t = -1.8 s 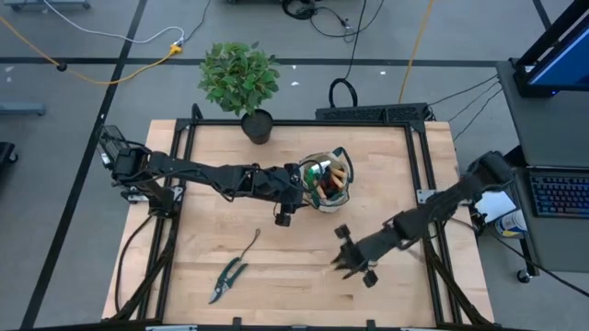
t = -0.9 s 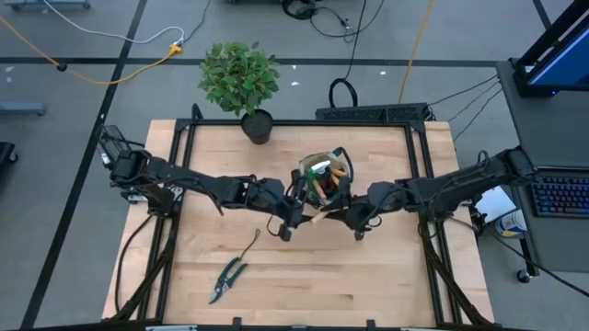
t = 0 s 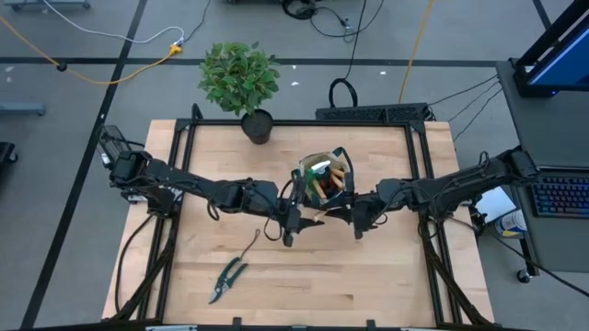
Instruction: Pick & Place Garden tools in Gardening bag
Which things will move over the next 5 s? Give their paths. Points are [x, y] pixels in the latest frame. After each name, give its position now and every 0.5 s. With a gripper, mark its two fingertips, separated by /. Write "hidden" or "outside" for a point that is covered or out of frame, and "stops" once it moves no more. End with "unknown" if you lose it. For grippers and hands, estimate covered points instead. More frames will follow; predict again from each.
canvas gardening bag: [326, 181] [326, 181] [326, 181] [326, 181] [326, 181] [327, 182] [333, 189] [335, 193] stops
small wooden-handled garden tool: [327, 211] [326, 210] [325, 206] [324, 202] [322, 197] [320, 193] [322, 186] [325, 188] [328, 191] [332, 193] [334, 194]
robot's left gripper: [328, 210]/[325, 221] [327, 212]/[326, 217] [325, 200]/[324, 205] [318, 191]/[318, 196] [318, 192]/[318, 197] [314, 189]/[315, 194] [310, 178]/[311, 183] [321, 185]/[321, 190] [321, 186]/[322, 191] [328, 189]/[329, 194] [332, 202]/[332, 207]
robot's right gripper: [323, 212]/[322, 208] [322, 210]/[321, 204] [324, 203]/[325, 191] [332, 202]/[332, 191] [329, 205]/[328, 194] [330, 202]/[330, 201] [328, 212]/[328, 212] stops

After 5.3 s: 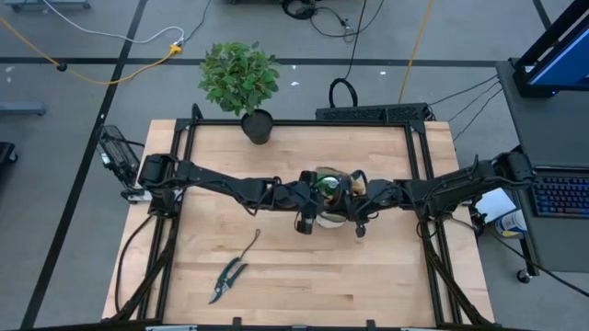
small wooden-handled garden tool: [335, 196] [331, 195] [329, 194] [327, 194] [326, 196] [324, 197] [323, 196] [323, 196] [324, 196] hidden hidden
robot's left gripper: [329, 200]/[328, 208] [326, 198]/[324, 213] [306, 202]/[305, 217] [309, 200]/[309, 213] [308, 209]/[307, 213] [300, 211]/[300, 211] [309, 205]/[308, 206] [307, 203]/[307, 204] [306, 202]/[306, 203] [297, 200]/[297, 201] [295, 182]/[295, 182]
robot's right gripper: [326, 210]/[326, 210] [326, 210]/[326, 210] [326, 210]/[326, 210] [326, 210]/[326, 210] [326, 210]/[326, 210] [324, 214]/[322, 207] [316, 204]/[314, 194] [315, 203]/[313, 194] [316, 201]/[315, 197] [321, 195]/[320, 191] [321, 204]/[320, 199]

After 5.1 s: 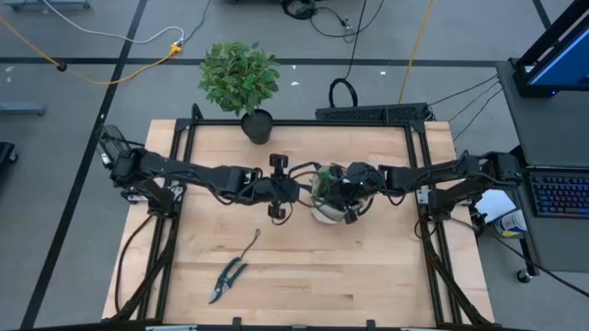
green-handled pruning shears: [227, 279] [227, 279] [227, 279] [227, 279] [227, 279] [227, 279] [227, 279] [227, 279] [227, 279] [228, 277] [235, 267]
robot's left gripper: [295, 181]/[295, 181] [287, 185]/[287, 187] [292, 189]/[292, 190] [293, 183]/[292, 193] [285, 194]/[283, 204] [284, 196]/[283, 204] [262, 217]/[263, 225] [236, 251]/[240, 257] [227, 265]/[231, 271] [225, 258]/[229, 264] [231, 259]/[232, 261]
robot's right gripper: [320, 204]/[318, 197] [319, 198]/[317, 188] [319, 203]/[316, 194] [318, 203]/[315, 192] [316, 199]/[313, 189] [314, 196]/[312, 189] [313, 190]/[312, 183] [314, 193]/[313, 186] [314, 192]/[313, 186] [314, 193]/[313, 186] [315, 199]/[314, 193]

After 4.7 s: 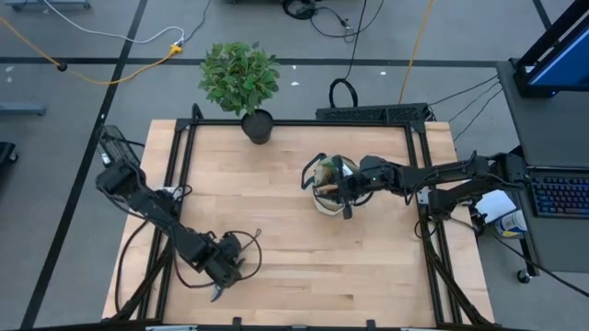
green-handled pruning shears: [228, 277] [240, 260] [279, 209] [297, 194] [311, 189] [324, 184] [330, 185] stops
robot's left gripper: [229, 259]/[233, 265] [243, 251]/[244, 253] [292, 211]/[293, 214] [335, 160]/[336, 163] [345, 154]/[346, 157] [336, 171]/[337, 174] [336, 175]/[336, 180] [333, 175]/[333, 180] [336, 176]/[336, 181] [334, 174]/[335, 180] [309, 173]/[309, 179]
robot's right gripper: [314, 194]/[313, 187] [316, 205]/[315, 198] [341, 212]/[339, 206] [342, 210]/[341, 204] [341, 206]/[340, 200] [342, 206]/[341, 200] [342, 206]/[341, 200] [340, 191]/[341, 185] [338, 180]/[339, 174] [338, 178]/[338, 178] [338, 176]/[338, 173]

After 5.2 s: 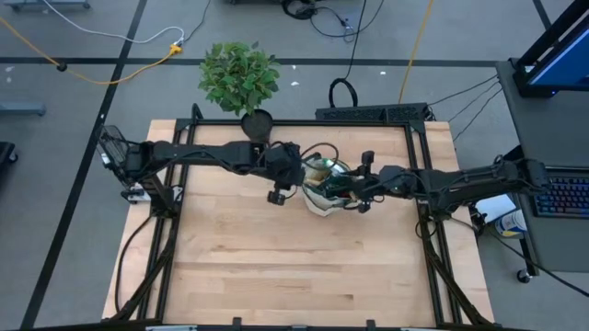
robot's left gripper: [300, 176]/[299, 181] [300, 173]/[297, 177] [312, 163]/[308, 166] [314, 163]/[310, 166] [315, 166]/[311, 169] [314, 174]/[314, 174] [322, 171]/[321, 171] [312, 161]/[308, 164] [310, 156]/[303, 159] [312, 167]/[305, 169] [313, 169]/[306, 170]
robot's right gripper: [340, 180]/[340, 173] [353, 202]/[352, 194] [362, 197]/[360, 189] [370, 193]/[368, 185] [362, 203]/[359, 196] [354, 197]/[353, 194] [351, 192]/[351, 189] stops

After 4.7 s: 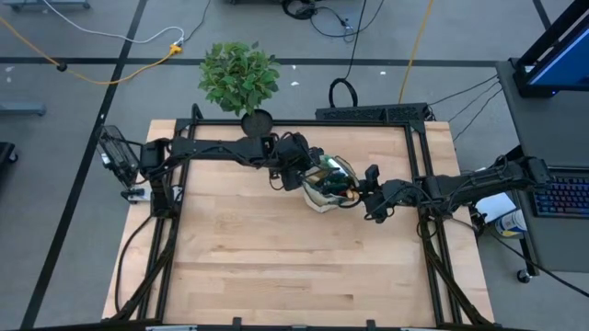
green-handled pruning shears: [333, 186] [333, 186] [330, 191] [325, 193] stops
robot's left gripper: [311, 167]/[304, 169] [311, 168]/[308, 169] [317, 182]/[317, 182] [316, 186]/[316, 186] [310, 185]/[310, 185] [309, 180]/[309, 180] [314, 183]/[314, 183] [314, 179]/[312, 182] [310, 165]/[306, 174] [322, 173]/[321, 183] [333, 191]/[333, 192]
robot's right gripper: [353, 193]/[352, 189] [353, 193]/[352, 189] [349, 194]/[348, 190] [342, 196]/[342, 192] [346, 185]/[346, 178] [348, 184]/[348, 177] [345, 186]/[345, 179] [344, 189]/[344, 180] stops

